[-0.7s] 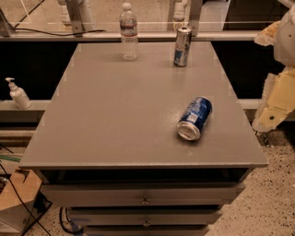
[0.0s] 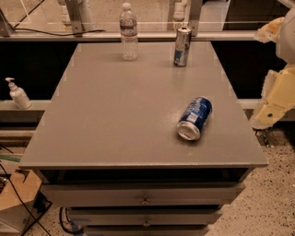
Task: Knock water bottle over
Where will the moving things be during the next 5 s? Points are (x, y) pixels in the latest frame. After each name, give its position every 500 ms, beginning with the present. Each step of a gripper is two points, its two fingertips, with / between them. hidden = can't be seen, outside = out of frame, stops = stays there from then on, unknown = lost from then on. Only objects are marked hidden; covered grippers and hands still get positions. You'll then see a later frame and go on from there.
robot gripper with yellow fingers: (254, 124)/(256, 37) (231, 101)/(242, 20) (219, 91)/(236, 12) (206, 83)/(227, 8) (179, 67)/(206, 1) (159, 54)/(187, 0) (148, 49)/(176, 0) (141, 46)/(169, 1) (133, 45)/(162, 5) (123, 43)/(154, 8) (115, 40)/(146, 10)

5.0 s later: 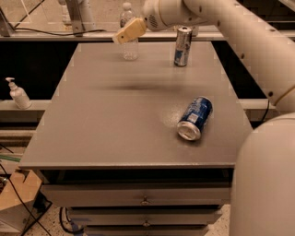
clear plastic water bottle: (130, 33) (130, 33) (130, 33) (130, 33) (130, 33) (129, 32) (129, 28) (129, 33) (130, 37) (134, 55) (141, 71)
robot gripper with yellow fingers: (115, 40)/(146, 10) (109, 41)/(140, 13) (106, 42)/(137, 15) (107, 41)/(136, 17) (111, 39)/(132, 20) (116, 35)/(127, 24) (120, 30)/(124, 24) (121, 38)/(125, 30) (123, 46)/(126, 36) (129, 64)/(131, 53) (137, 79)/(138, 67)

